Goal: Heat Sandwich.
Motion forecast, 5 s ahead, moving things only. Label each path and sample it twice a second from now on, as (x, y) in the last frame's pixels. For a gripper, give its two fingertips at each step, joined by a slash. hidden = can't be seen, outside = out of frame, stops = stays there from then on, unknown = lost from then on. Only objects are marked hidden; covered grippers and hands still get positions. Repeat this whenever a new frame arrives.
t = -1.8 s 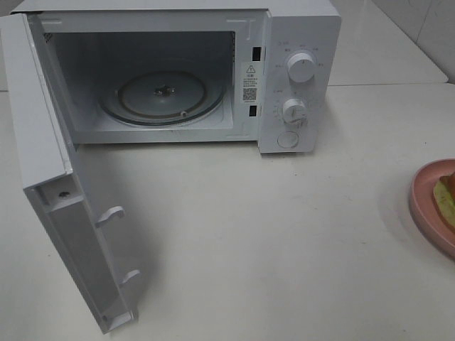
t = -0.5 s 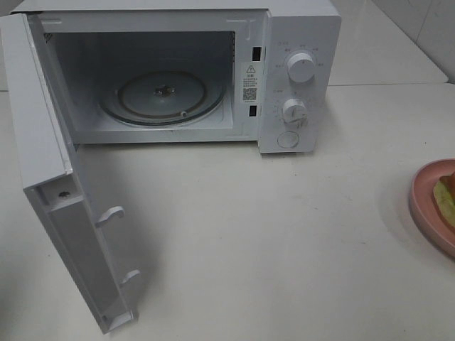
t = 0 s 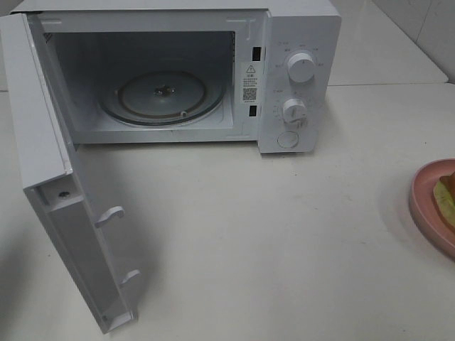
white microwave door: (58, 161) (58, 161) (58, 161) (97, 142) (139, 104) (146, 91) (146, 92) (146, 89) stops
black robot gripper: outside outside (14, 104)/(21, 138) (49, 98)/(56, 132) (102, 84)/(111, 118) (148, 70)/(160, 104) (191, 59)/(206, 91) (223, 61)/(240, 92) (242, 60)/(259, 91) (245, 58)/(263, 88) (230, 75)/(248, 104)

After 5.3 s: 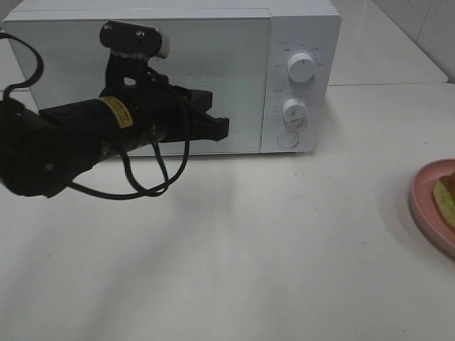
black robot gripper: (211, 99)/(227, 128) (185, 170)/(193, 190) (135, 195)/(141, 225) (63, 209)/(67, 238) outside outside outside outside outside outside outside

